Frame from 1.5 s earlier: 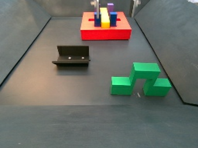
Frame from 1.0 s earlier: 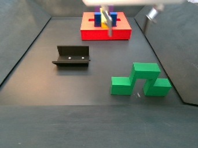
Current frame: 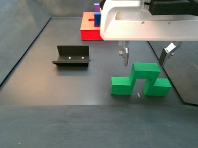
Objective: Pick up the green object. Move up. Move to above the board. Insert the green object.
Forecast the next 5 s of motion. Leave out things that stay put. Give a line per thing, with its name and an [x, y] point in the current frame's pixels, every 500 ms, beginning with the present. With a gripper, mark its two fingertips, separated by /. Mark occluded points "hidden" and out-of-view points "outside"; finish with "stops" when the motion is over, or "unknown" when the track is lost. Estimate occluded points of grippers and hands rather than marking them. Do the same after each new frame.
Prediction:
green arch-shaped block: [141, 80] [141, 80] [141, 80] [141, 80] [141, 80] [142, 79] [143, 76] [142, 75] [141, 74] [144, 59] [158, 21]
gripper: [125, 63]/[159, 64] [129, 68]/[162, 68] [129, 71]/[162, 71] [129, 73]/[161, 73] [129, 74]/[161, 73] [129, 75]/[161, 74] [136, 71]/[150, 71] [136, 70]/[150, 70] [135, 66]/[149, 66] [137, 55]/[152, 55] [153, 4]/[174, 4]

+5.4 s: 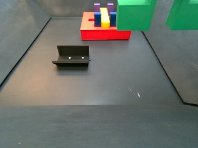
green arch-shaped block: [161, 6] [134, 1] hidden hidden hidden hidden [102, 5] [103, 5] [105, 5] [105, 7] [105, 8]
gripper: outside outside outside outside outside outside outside outside outside outside outside/[109, 1]

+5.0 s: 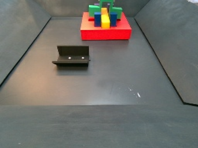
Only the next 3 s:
green arch-shaped block: [105, 8] [106, 9] [105, 10] [105, 10] [105, 12] [105, 14] [105, 16]
gripper: outside/[109, 1] [102, 2]/[109, 3] [101, 2]/[109, 3] [101, 2]/[108, 3] [101, 5]/[109, 5] [101, 8]/[109, 8] [101, 13]/[108, 14]

